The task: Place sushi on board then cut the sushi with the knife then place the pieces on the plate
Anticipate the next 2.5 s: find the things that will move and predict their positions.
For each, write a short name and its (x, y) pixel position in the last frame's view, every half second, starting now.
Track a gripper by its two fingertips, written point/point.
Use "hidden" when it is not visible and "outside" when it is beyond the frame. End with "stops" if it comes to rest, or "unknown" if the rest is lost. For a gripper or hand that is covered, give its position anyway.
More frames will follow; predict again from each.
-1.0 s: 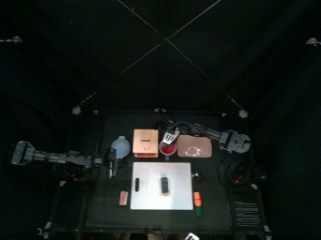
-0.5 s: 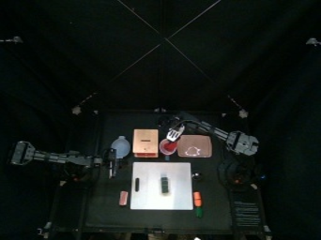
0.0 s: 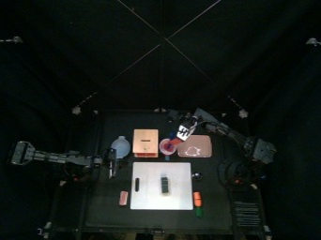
red knife: (178, 139) (177, 148) (175, 157) (173, 167) (172, 176) (171, 177)
left gripper: (129, 162)/(129, 164) (132, 161)/(132, 163) (134, 160)/(134, 163) (137, 162)/(137, 165) (143, 169)/(143, 175) (150, 171)/(149, 182)
right gripper: (179, 136)/(182, 138) (181, 146)/(182, 149) (182, 156)/(182, 159) (180, 166)/(180, 168) (177, 174)/(178, 176) (176, 175)/(177, 177)

